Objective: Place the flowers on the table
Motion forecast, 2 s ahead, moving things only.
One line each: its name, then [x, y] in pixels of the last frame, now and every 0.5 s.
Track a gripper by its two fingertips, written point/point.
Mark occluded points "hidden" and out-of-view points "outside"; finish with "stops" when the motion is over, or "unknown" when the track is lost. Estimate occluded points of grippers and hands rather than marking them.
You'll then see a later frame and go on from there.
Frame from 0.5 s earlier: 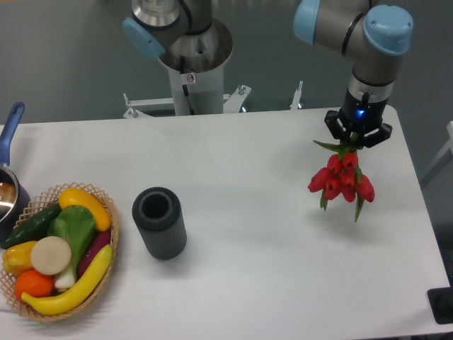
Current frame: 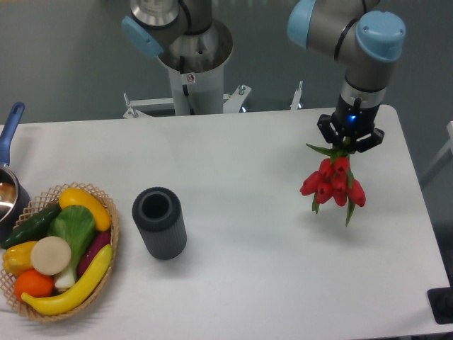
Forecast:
bunch of red tulips: [335, 178] [319, 186] [300, 197] [293, 206] [293, 206]
gripper: [347, 156]/[338, 153] [334, 164]/[324, 161] [321, 180]/[306, 173] [335, 186]/[300, 171] [363, 158]/[325, 147]

